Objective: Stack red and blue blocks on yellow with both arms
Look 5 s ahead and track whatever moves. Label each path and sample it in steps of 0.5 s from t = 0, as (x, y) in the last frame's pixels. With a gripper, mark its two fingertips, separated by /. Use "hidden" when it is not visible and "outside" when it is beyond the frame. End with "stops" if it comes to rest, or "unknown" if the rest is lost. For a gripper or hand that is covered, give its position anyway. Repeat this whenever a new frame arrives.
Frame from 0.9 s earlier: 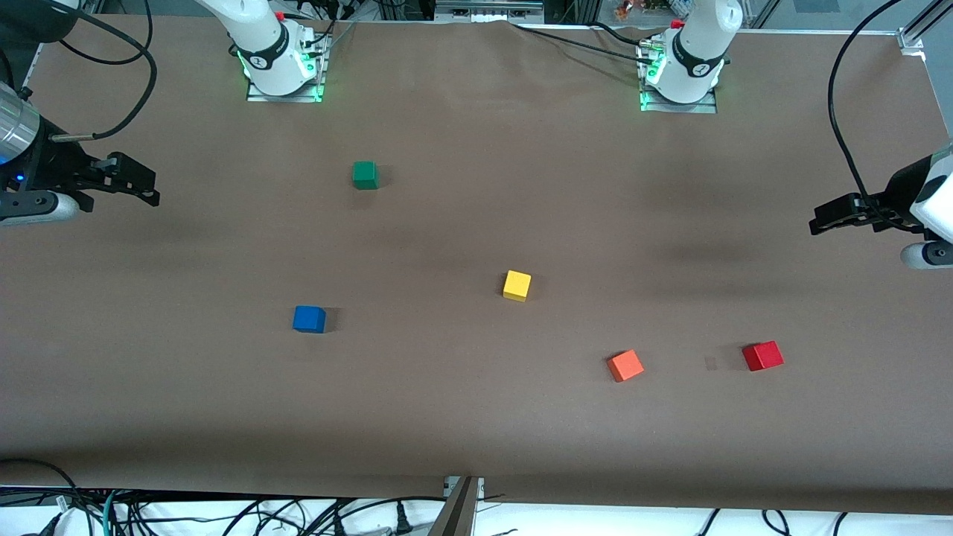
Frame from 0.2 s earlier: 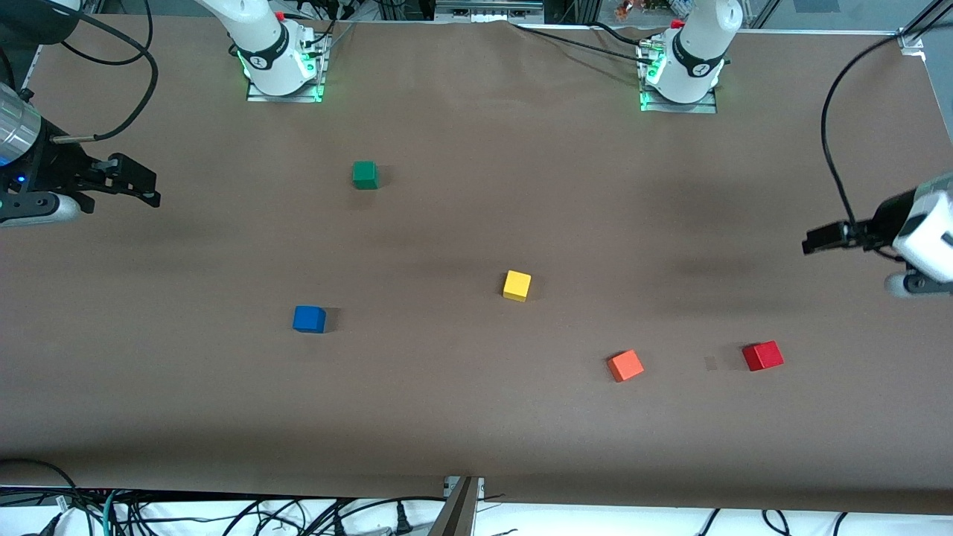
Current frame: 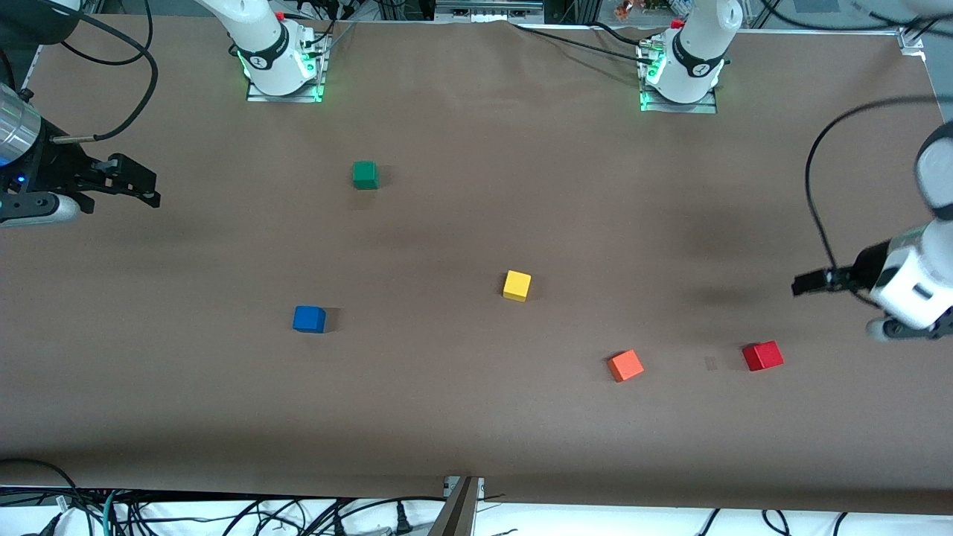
red block: (762, 356) (762, 356) (762, 356) (762, 356) (749, 361) (648, 342) (590, 321) (556, 302) (521, 283) stops
blue block: (310, 319) (310, 319) (310, 319) (310, 319) (310, 319) (310, 319) (310, 319) (310, 319) (310, 319) (313, 315) (333, 307)
robot's left gripper: (795, 289)/(846, 285) (765, 347)/(807, 341) (750, 356)/(788, 346) (743, 358)/(775, 348) (742, 362)/(764, 357) (648, 344)/(674, 346) (527, 289)/(552, 298) (511, 276)/(533, 287) (514, 279)/(536, 290) (511, 276)/(532, 286) (508, 273)/(531, 284)
robot's right gripper: (95, 208)/(155, 203) (101, 215)/(161, 210) (109, 221)/(168, 216) (154, 241)/(208, 234) (179, 252)/(230, 243) (251, 308)/(295, 305) (282, 318)/(321, 316) (285, 323)/(320, 321) (292, 323)/(315, 323) (294, 323)/(317, 322) (317, 311)/(341, 312)

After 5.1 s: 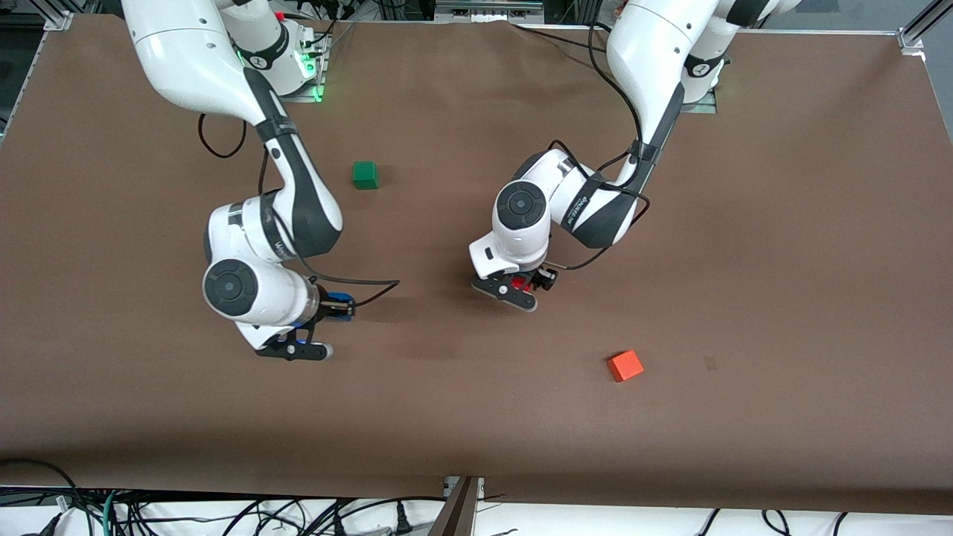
blue block: (338, 305) (366, 298) (448, 281) (531, 256) (525, 269) (521, 274) stops
robot's left gripper: (507, 273)/(534, 284) (522, 279)/(565, 291) (673, 323)/(728, 322) (779, 302)/(834, 290) (776, 257)/(832, 246) (784, 227)/(838, 216) stops
robot's right gripper: (321, 309)/(346, 311) (347, 300)/(371, 304) (436, 277)/(460, 286) (522, 250)/(545, 258) (514, 264)/(537, 272) (509, 268)/(533, 275) (505, 272)/(529, 279) (502, 271)/(531, 279) (494, 270)/(536, 281) (424, 283)/(469, 298) (296, 257)/(346, 266)

